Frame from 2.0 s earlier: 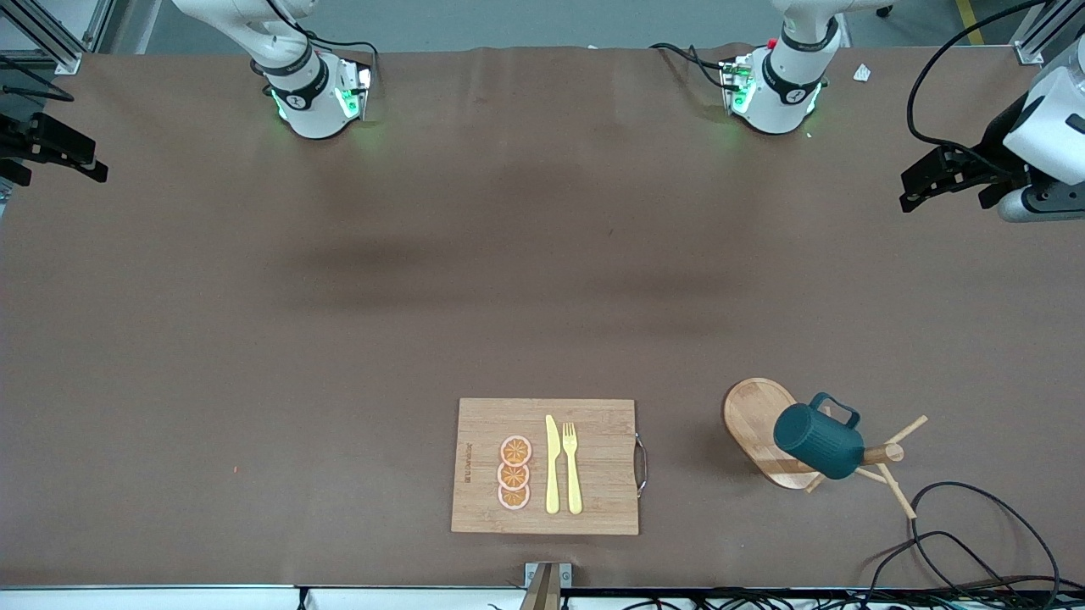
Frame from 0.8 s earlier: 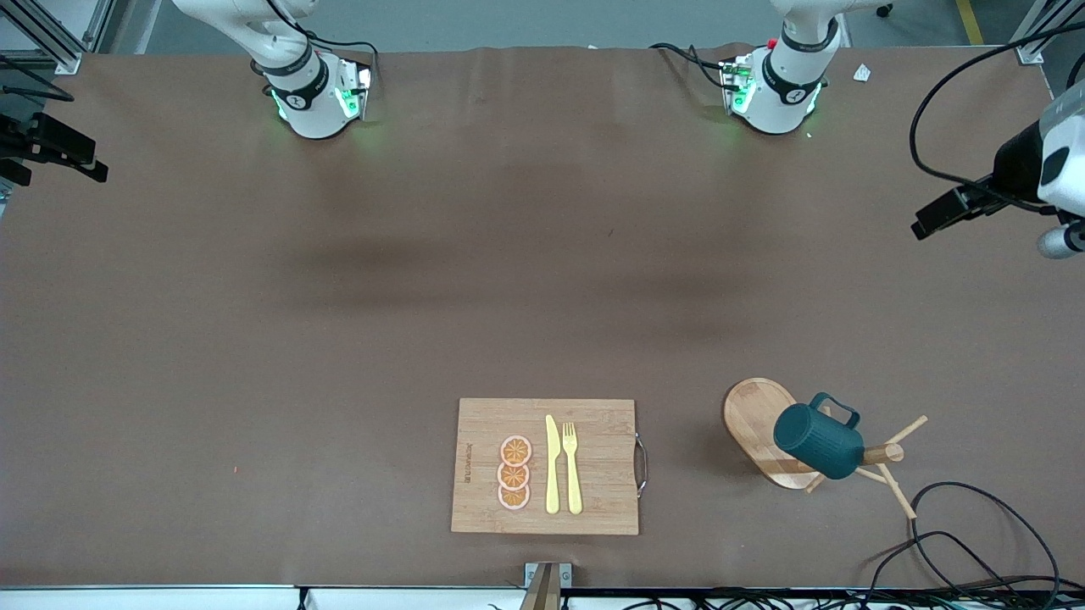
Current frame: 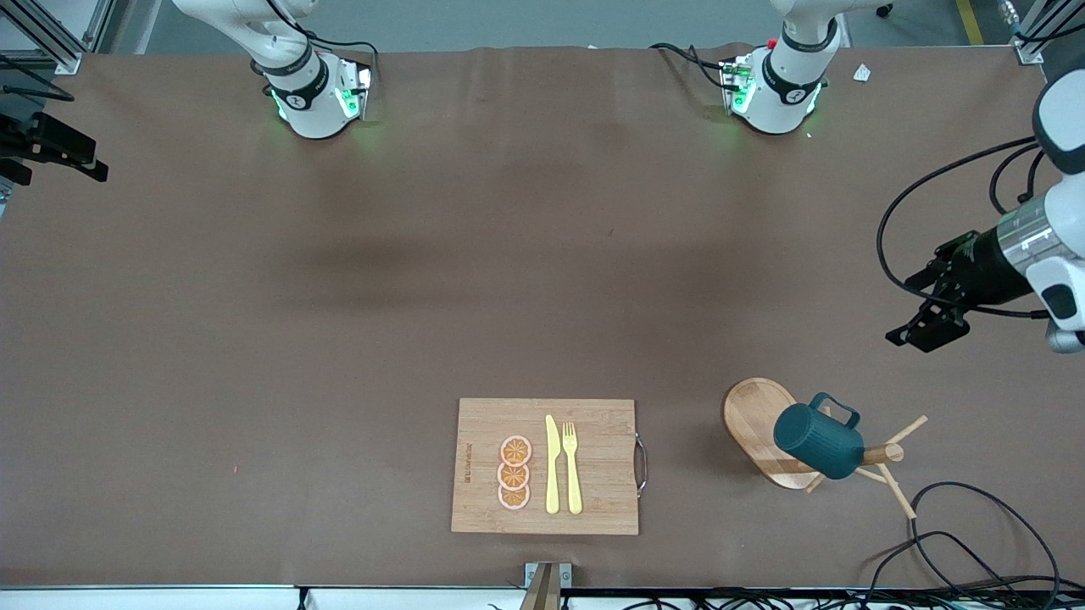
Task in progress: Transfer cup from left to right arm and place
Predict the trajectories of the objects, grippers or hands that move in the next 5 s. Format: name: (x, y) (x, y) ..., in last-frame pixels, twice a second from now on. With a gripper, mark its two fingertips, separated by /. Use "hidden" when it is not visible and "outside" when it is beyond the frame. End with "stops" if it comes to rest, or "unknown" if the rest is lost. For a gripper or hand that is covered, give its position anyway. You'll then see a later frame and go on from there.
robot's left gripper: (893, 338)/(910, 287) (886, 375)/(898, 323) (895, 411)/(895, 356) (871, 429)/(867, 373) (855, 438)/(851, 384) (840, 447)/(836, 393) (833, 459)/(828, 406) (825, 466)/(820, 413) stops

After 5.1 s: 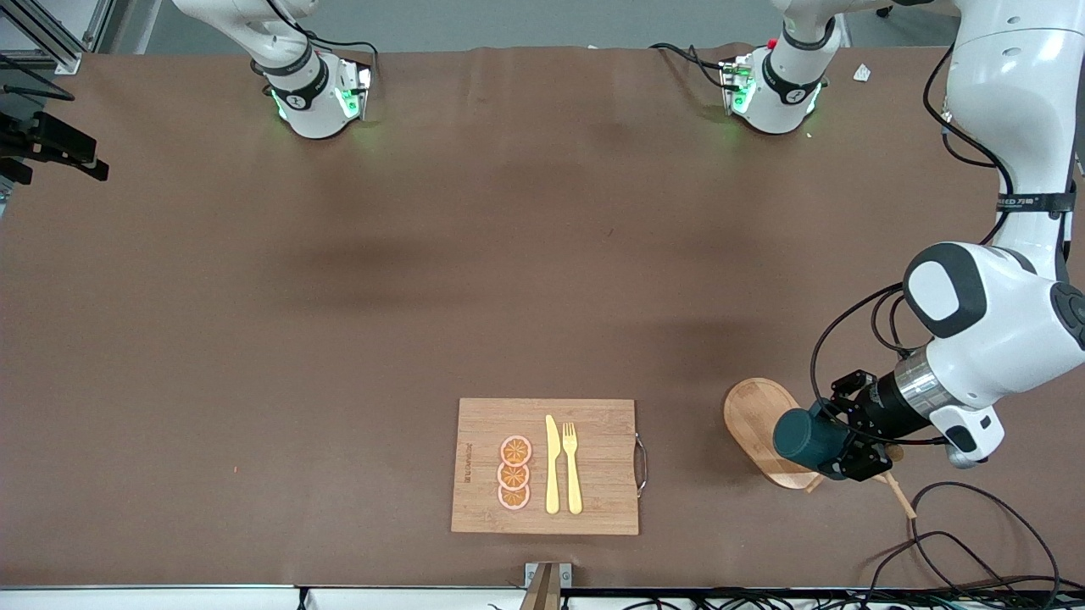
dark teal cup: (817, 441) (818, 440) (773, 415) (689, 383) (600, 352) (545, 336) (514, 324) (497, 321) (488, 320) (481, 319) (477, 314)
robot's left gripper: (824, 468)/(819, 422) (825, 469)/(820, 422) (793, 444)/(793, 396) (686, 407)/(699, 364) (576, 365)/(606, 333) (517, 339)/(555, 318) (491, 326)/(533, 316) (476, 320)/(517, 316) (468, 321)/(508, 320) (461, 321)/(501, 324) (454, 311)/(496, 315)
robot's right gripper: (33, 178)/(104, 174) (33, 178)/(104, 174) (33, 178)/(104, 174) (34, 178)/(105, 174) (33, 178)/(104, 174) (32, 178)/(104, 174) (29, 178)/(101, 175) (51, 220)/(116, 220) (113, 247)/(174, 247) (252, 267)/(307, 276) (350, 289)/(401, 294)

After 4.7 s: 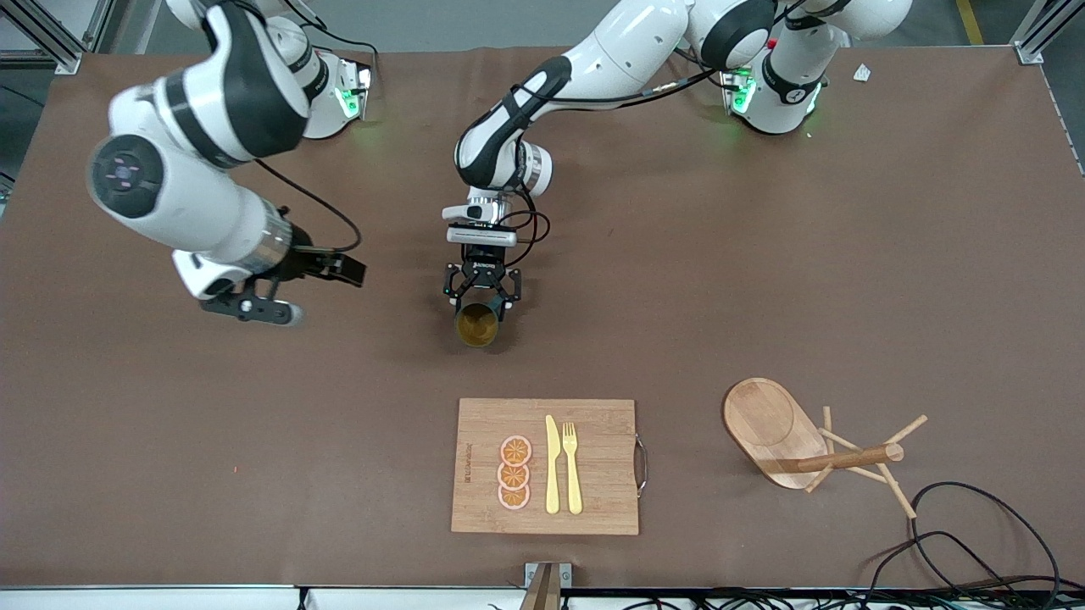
dark teal cup: (478, 319) (476, 311) (475, 308) (475, 308) (475, 308) (475, 308) (433, 313) (370, 320) (307, 326) (258, 330) (238, 330)
robot's left gripper: (459, 319)/(499, 322) (452, 302)/(496, 306) (466, 268)/(508, 262) (487, 236)/(525, 223) (524, 210)/(559, 190) (573, 212)/(602, 182) (607, 236)/(637, 199) (651, 272)/(684, 231) (732, 319)/(774, 275) (822, 328)/(874, 287) (894, 306)/(961, 275)
robot's right gripper: (309, 273)/(362, 281) (373, 297)/(424, 300) (413, 308)/(461, 309) (423, 310)/(470, 308) (426, 309)/(470, 307) (444, 312)/(457, 312) (437, 316)/(439, 315) (358, 339)/(360, 338) (291, 345)/(292, 342) (248, 346)/(248, 344) (231, 342)/(230, 340)

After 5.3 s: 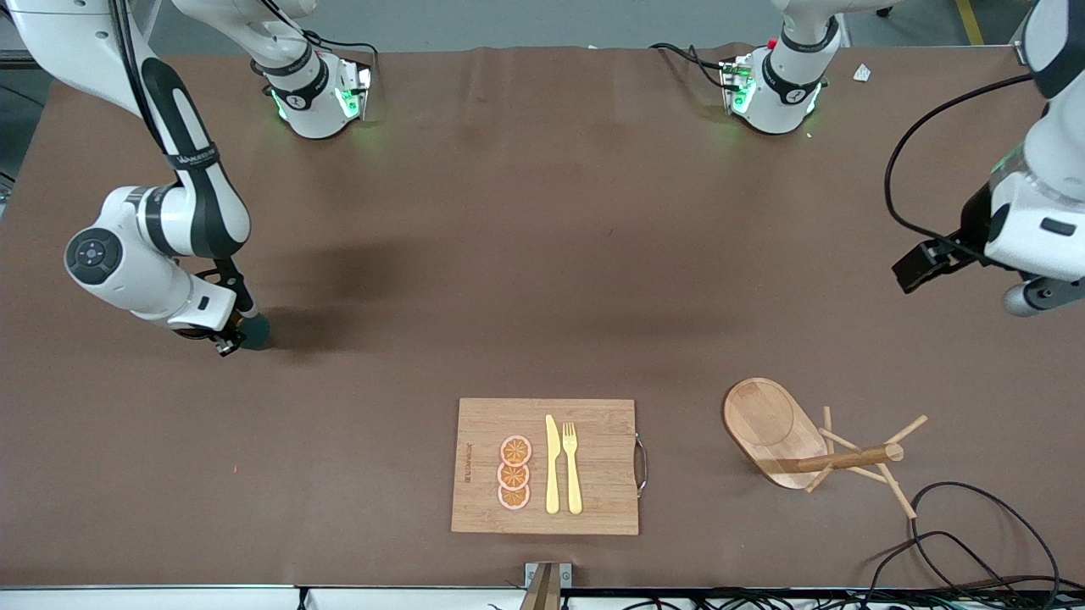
robot's left gripper: (907, 285)/(977, 261) (970, 239)/(1039, 228) (957, 216)/(1026, 206) (927, 207)/(998, 202) (916, 204)/(992, 201) (916, 204)/(993, 203) (911, 206)/(988, 206) stops
robot's right gripper: (239, 338)/(238, 336) (247, 336)/(246, 335) (245, 333)/(243, 330) (236, 335)/(235, 299) (208, 320)/(233, 274) (175, 295)/(228, 273) (175, 295)/(228, 273) (176, 291)/(229, 273) (177, 291)/(230, 273) (142, 280)/(203, 269) (111, 278)/(175, 267)

